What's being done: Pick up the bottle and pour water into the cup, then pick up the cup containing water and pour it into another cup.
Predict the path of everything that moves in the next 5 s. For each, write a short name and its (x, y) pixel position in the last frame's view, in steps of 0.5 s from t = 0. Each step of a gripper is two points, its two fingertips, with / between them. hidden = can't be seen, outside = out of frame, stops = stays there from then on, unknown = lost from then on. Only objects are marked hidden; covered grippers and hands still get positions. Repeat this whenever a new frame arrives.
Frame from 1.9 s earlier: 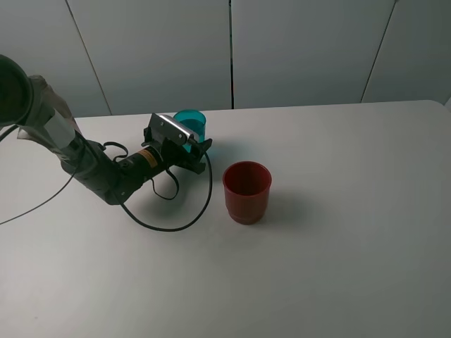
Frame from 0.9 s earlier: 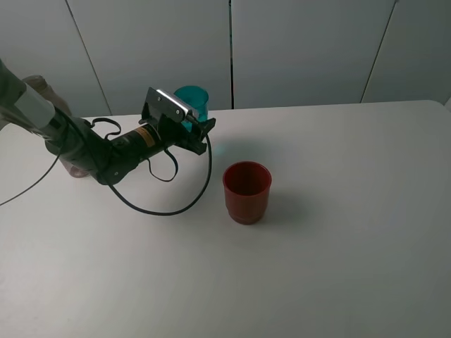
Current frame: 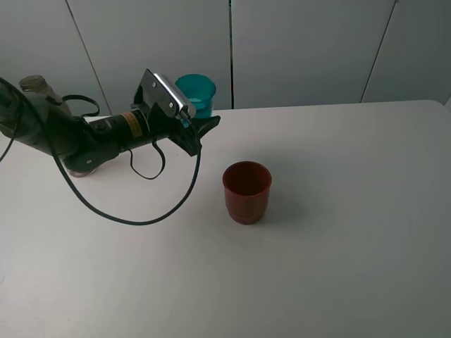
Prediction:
teal translucent cup: (196, 101) (204, 111) (206, 113) (206, 119) (207, 125) (207, 126) (208, 127) (210, 130) (212, 132) (214, 134) (214, 137)
black robot gripper: (220, 118)/(186, 99) (227, 132)/(195, 105) (225, 137)/(195, 105) (224, 146)/(195, 106) (223, 152)/(196, 107) (223, 153)/(197, 106) (222, 155)/(199, 105) (222, 157)/(203, 108) (222, 159)/(206, 110) (222, 161)/(208, 112) (221, 163)/(209, 115)

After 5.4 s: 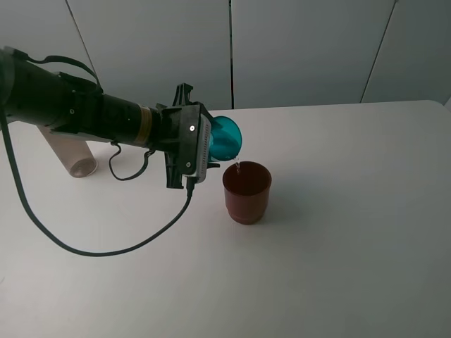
teal translucent cup: (215, 139) (218, 142) (221, 145) (217, 145) (218, 144) (219, 145) (218, 141) (221, 139) (224, 140) (227, 138) (232, 134)
black robot gripper: (220, 165)/(210, 117) (221, 168)/(214, 119) (221, 170)/(218, 122) (218, 169)/(215, 121) (217, 169)/(217, 121) (216, 168)/(221, 121) (214, 165)/(220, 118) (215, 163)/(226, 118) (215, 163)/(230, 120) (217, 160)/(235, 117) (221, 156)/(240, 113)

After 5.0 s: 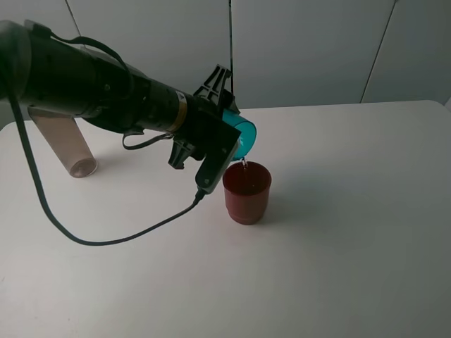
teal translucent cup: (232, 134) (234, 136) (235, 138) (235, 139) (241, 116) (247, 92) (232, 70) (199, 51) (174, 51) (168, 90) (170, 110)
black robot gripper: (221, 156)/(240, 113) (221, 156)/(243, 115) (220, 156)/(245, 117) (219, 156)/(247, 118) (231, 138)/(247, 93) (243, 119)/(247, 67) (238, 99)/(228, 53) (217, 77)/(191, 49) (200, 72)/(163, 58) (192, 101)/(156, 95) (192, 117)/(158, 113)

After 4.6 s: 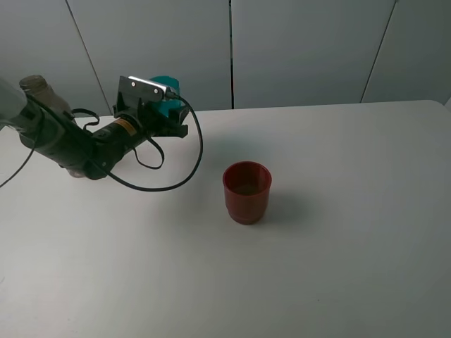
teal translucent cup: (166, 101) (172, 114) (175, 124) stops
black robot gripper: (190, 109)/(154, 106) (192, 120)/(159, 116) (195, 129)/(161, 125) (198, 133)/(157, 127) (197, 137)/(150, 128) (189, 139)/(140, 130) (171, 126)/(128, 113) (132, 97)/(84, 80) outside outside outside

